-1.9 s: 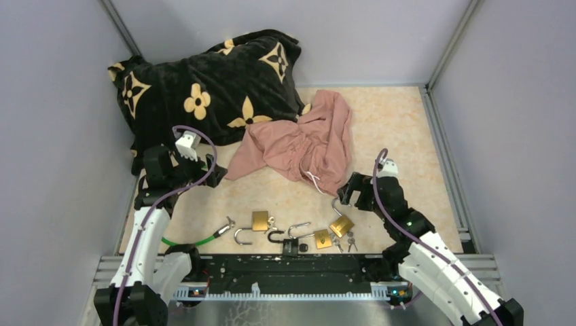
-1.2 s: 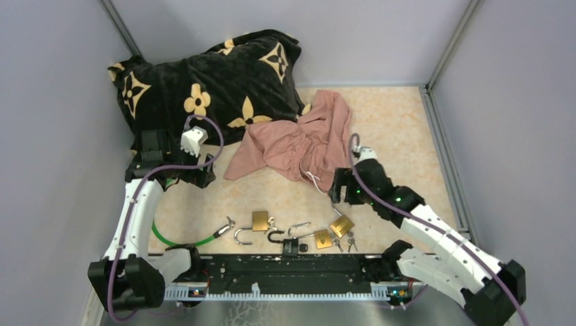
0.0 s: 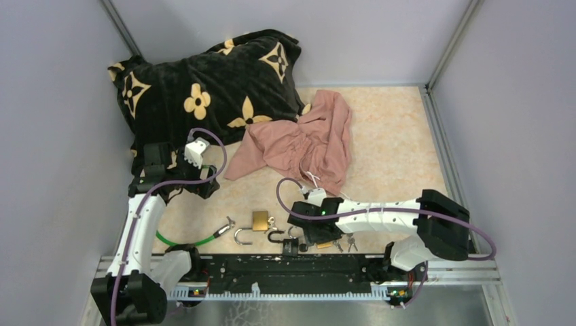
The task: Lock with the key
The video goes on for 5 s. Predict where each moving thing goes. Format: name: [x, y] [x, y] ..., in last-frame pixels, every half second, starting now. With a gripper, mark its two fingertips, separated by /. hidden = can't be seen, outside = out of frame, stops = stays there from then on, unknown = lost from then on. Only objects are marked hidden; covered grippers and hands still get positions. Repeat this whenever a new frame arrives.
long-shackle brass padlock: [313, 236] [313, 236] [313, 236] [313, 236] [311, 232] [304, 215] [294, 201] [289, 193] [287, 192] [281, 192] [279, 194]
small bunch of keys: [337, 242] [337, 242] [337, 242] hidden hidden hidden hidden hidden [309, 190] [303, 188] hidden
robot's left gripper: [199, 172]/[219, 185] [200, 173]/[220, 186] [202, 173]/[221, 186] [202, 174]/[221, 186] [214, 169]/[228, 183] [264, 186]/[263, 212] [281, 191]/[282, 213] [280, 197]/[280, 197] [275, 196]/[275, 196] [265, 197]/[265, 197] [265, 202]/[265, 202]
robot's right gripper: [313, 241]/[329, 237] [313, 242]/[332, 238] [319, 243]/[336, 240] [317, 245]/[333, 243] [319, 238]/[330, 236] [311, 220]/[322, 218] [298, 205]/[308, 201] [296, 201]/[306, 198] [301, 194]/[320, 178] [293, 205]/[300, 183] [283, 202]/[284, 192]

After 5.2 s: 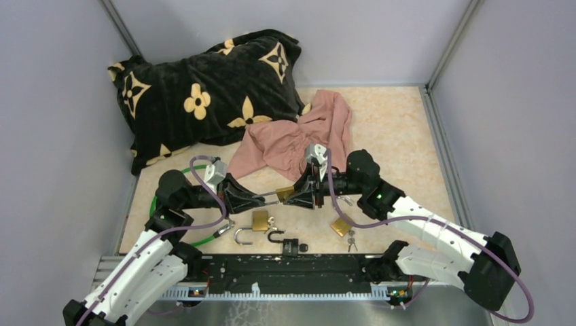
long-shackle brass padlock: [279, 195] [280, 198] [280, 199] [280, 196] [280, 195] [278, 200] [276, 202] [274, 203] [273, 204] [267, 201] [266, 195]
small bunch of keys: hidden hidden hidden hidden hidden [298, 205] [299, 206] [301, 206] [302, 207] hidden [370, 157]
robot's left gripper: [264, 202]/[264, 202] [266, 203]/[266, 203] [270, 205]/[270, 205] [272, 198]/[272, 198] [273, 194]/[274, 194] [269, 199]/[269, 199] [268, 203]/[268, 203] [268, 204]/[268, 204] [264, 204]/[264, 204] [259, 200]/[259, 200] [258, 196]/[258, 196]
robot's right gripper: [283, 201]/[283, 196] [282, 200]/[282, 197] [281, 202]/[281, 198] [278, 196]/[278, 193] [275, 196]/[276, 193] [293, 217]/[296, 190] [295, 211]/[297, 197] [292, 205]/[293, 203] [301, 204]/[301, 204] [347, 163]/[348, 163] [375, 152]/[376, 152]

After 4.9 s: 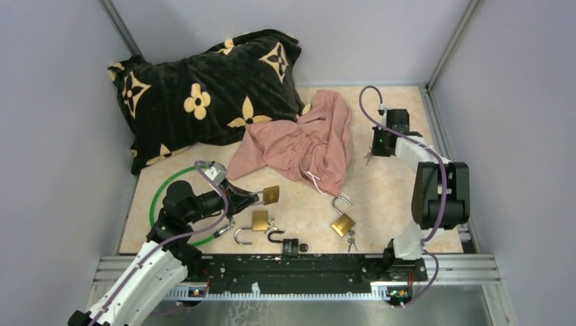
long-shackle brass padlock: [265, 195] [267, 195] [270, 205] [271, 206] [314, 176] [380, 153] [389, 156] stops
robot's left gripper: [258, 196]/[258, 196] [259, 197]/[259, 197] [261, 206]/[261, 206] [261, 206]/[261, 206] [251, 180]/[261, 205] [243, 177]/[256, 198] stops
robot's right gripper: [373, 153]/[373, 153] [361, 142]/[385, 141] [279, 207]/[277, 177] [271, 210]/[270, 208] [318, 159]/[320, 158] [384, 159]/[386, 160] [388, 158]/[393, 161] [398, 155]/[411, 160] [322, 200]/[346, 190] [327, 222]/[352, 213] [331, 235]/[353, 228]

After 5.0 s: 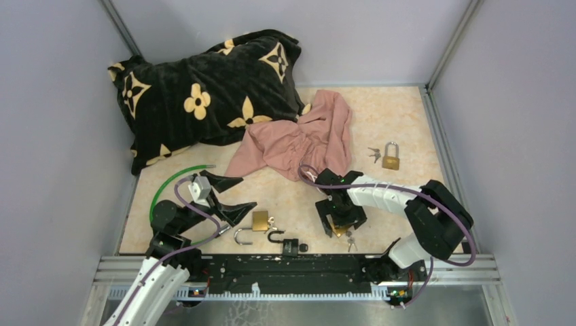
wide brass padlock: [340, 220] [329, 219] [318, 218] [302, 217] [288, 224] [282, 224] [281, 203] [278, 192] [279, 198] [278, 199] [280, 194]
silver keys on a ring: [351, 241] [341, 239] [331, 236] [313, 236] [299, 243] [298, 237] [298, 199] [298, 195] [300, 200] hidden hidden
robot's left gripper: [242, 179]/[255, 201] [242, 179]/[255, 201] [246, 181]/[257, 203] [269, 197]/[263, 218] [285, 196]/[277, 212] [279, 214]/[279, 215] [275, 199]/[275, 199] [271, 193]/[271, 193] [272, 201]/[272, 201] [272, 200]/[272, 200] [265, 193]/[265, 198]
robot's right gripper: [331, 235]/[354, 228] [328, 233]/[350, 225] [326, 231]/[340, 224] [301, 233]/[310, 223] [291, 242]/[296, 229] [287, 239]/[292, 225] [289, 225]/[300, 202] [292, 219]/[296, 195] [280, 209]/[283, 187] [276, 203]/[276, 199] [279, 196]/[279, 192]

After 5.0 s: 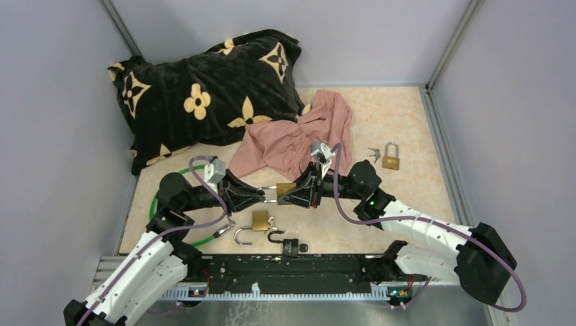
wide brass padlock: [280, 194] [280, 191] [279, 190] [280, 182] [278, 179] [276, 178] [274, 177] [276, 187] [276, 198] [277, 208] [276, 209]
robot's left gripper: [265, 193]/[265, 197] [266, 194]/[266, 194] [268, 193]/[268, 193] [271, 178]/[271, 178] [273, 174]/[273, 174] [269, 168]/[269, 168] [266, 175]/[266, 175] [267, 193]/[267, 195] [268, 199]/[268, 199] [265, 209]/[265, 209] [264, 210]/[264, 210]
robot's right gripper: [279, 196]/[279, 192] [277, 195]/[277, 192] [275, 194]/[275, 190] [272, 184]/[273, 181] [270, 177]/[272, 175] [266, 172]/[267, 169] [267, 177]/[268, 174] [269, 192]/[269, 188] [269, 197]/[269, 192] [294, 218]/[294, 192] [290, 212]/[290, 205]

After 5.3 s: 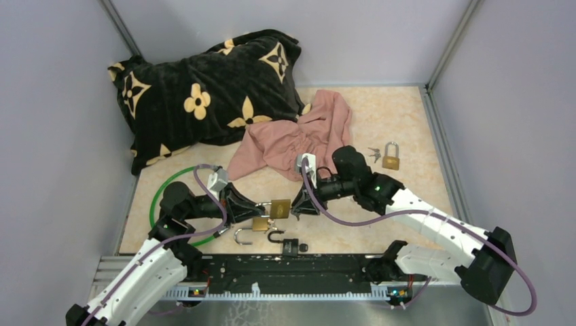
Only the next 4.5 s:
wide brass padlock: [275, 209] [274, 208] [267, 199] [267, 198] [268, 199] [267, 197] [266, 196] [266, 195] hidden [383, 179]
silver keys on a ring: [296, 213] [298, 211] [348, 183] [363, 184] [370, 190] hidden hidden [373, 193] hidden [373, 193]
robot's left gripper: [264, 210]/[264, 210] [264, 210]/[264, 210] [258, 201]/[258, 201] [256, 198]/[256, 198] [257, 198]/[257, 198] [258, 199]/[258, 199] [257, 196]/[257, 196] [258, 196]/[258, 196] [252, 183]/[259, 199] [230, 171]/[246, 179]
robot's right gripper: [291, 211]/[291, 206] [293, 208]/[293, 208] [343, 176]/[343, 175] [367, 185]/[367, 185] [354, 186]/[378, 181] [280, 205]/[287, 171] [269, 202]/[271, 173] [266, 198]/[266, 179] [273, 201]/[275, 181] [354, 175]/[371, 167]

